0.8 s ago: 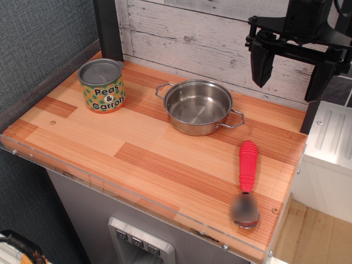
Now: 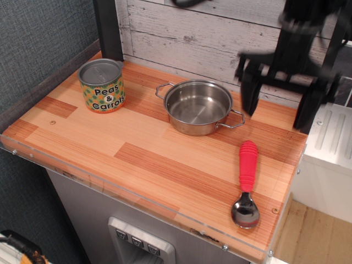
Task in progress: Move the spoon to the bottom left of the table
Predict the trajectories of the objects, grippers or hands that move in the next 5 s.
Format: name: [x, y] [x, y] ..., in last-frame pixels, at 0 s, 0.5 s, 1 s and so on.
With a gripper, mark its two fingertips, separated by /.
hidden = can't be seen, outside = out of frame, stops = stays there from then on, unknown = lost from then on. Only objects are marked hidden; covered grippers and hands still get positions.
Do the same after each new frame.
red-handled metal spoon: [247, 185] [247, 185] [247, 185] [239, 181] [226, 174] [208, 167] [164, 157] [121, 156] [96, 154] [86, 153] [86, 153]
black robot gripper: [249, 115]/[298, 129] [242, 141]/[288, 150] [234, 167]/[277, 170] [223, 174]/[260, 174] [210, 168]/[240, 165] [190, 162]/[214, 156] [145, 155]/[166, 145] [102, 159]/[118, 146] [79, 159]/[93, 145] [71, 159]/[86, 144] [64, 158]/[88, 137]

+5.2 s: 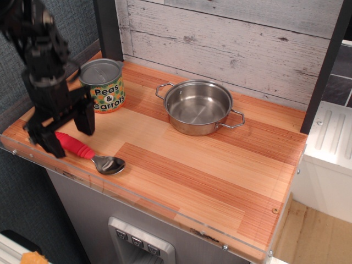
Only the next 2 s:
black robot gripper: [60, 157]/[89, 134] [60, 134]/[96, 116] [92, 108]/[135, 98] [139, 95]/[182, 90] [167, 87]/[210, 85]

